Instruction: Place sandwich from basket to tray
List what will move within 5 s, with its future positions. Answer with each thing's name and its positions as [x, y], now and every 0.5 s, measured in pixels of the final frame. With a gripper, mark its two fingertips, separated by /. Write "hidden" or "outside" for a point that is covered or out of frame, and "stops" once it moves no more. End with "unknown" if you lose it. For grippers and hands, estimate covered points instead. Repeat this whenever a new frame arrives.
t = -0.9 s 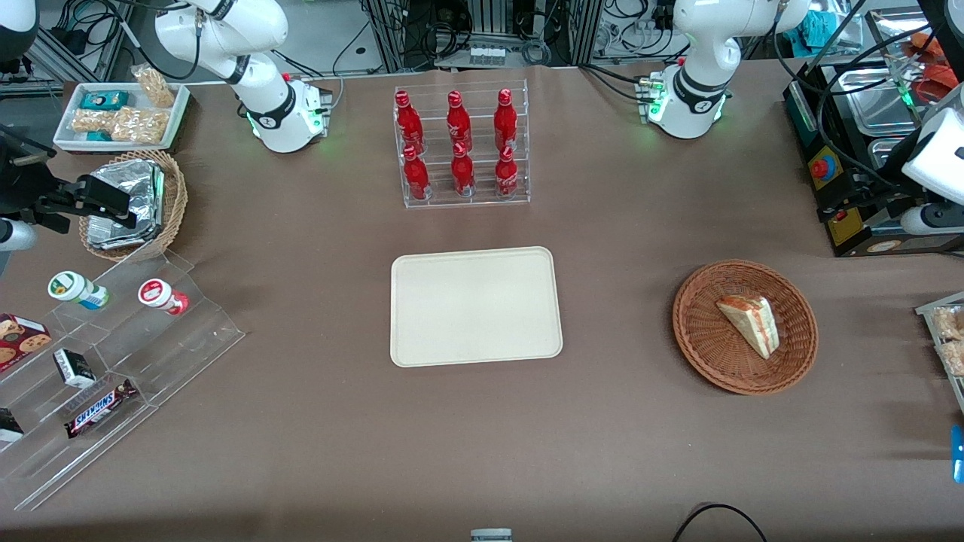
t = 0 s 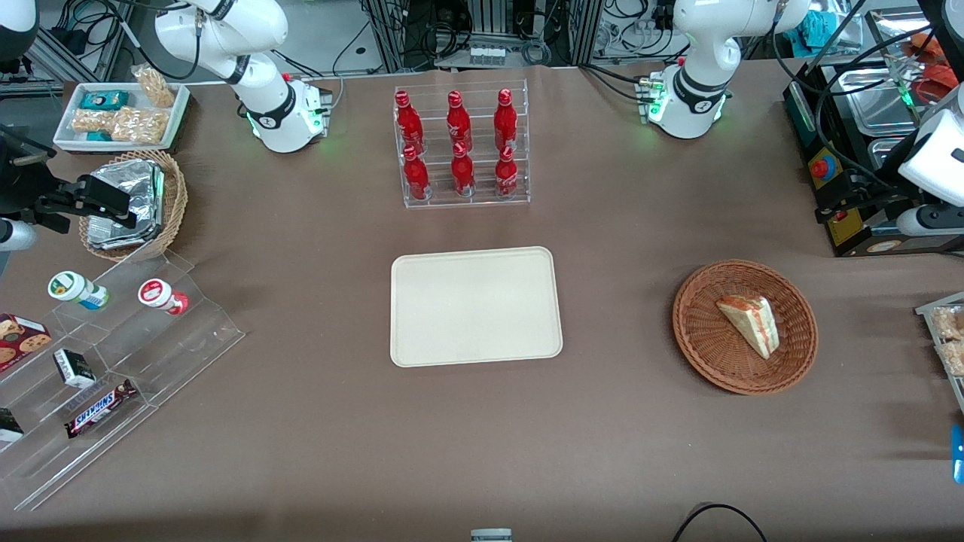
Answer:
triangular sandwich: [752, 322] [752, 322] [752, 322] [752, 322] [752, 322] [750, 318] [693, 315] [603, 312] [512, 310] [480, 309] [480, 309]
right gripper: [819, 197]/[819, 218] [786, 233]/[787, 252] [752, 268]/[754, 286] [743, 299]/[753, 312] [742, 317]/[758, 313] [742, 318]/[757, 306] [686, 314]/[703, 303] [593, 310]/[614, 302] [500, 306]/[525, 300] [465, 302]/[496, 297] [463, 299]/[498, 293]

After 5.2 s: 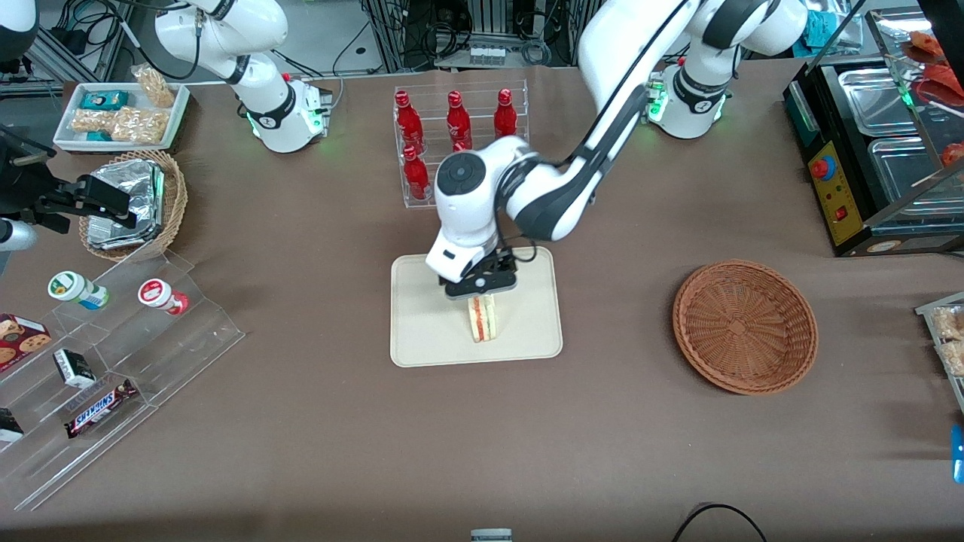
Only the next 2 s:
right gripper: [462, 298]/[499, 292] [544, 284]/[562, 290] [626, 267]/[629, 284] [708, 235]/[709, 254] [791, 202]/[790, 225]

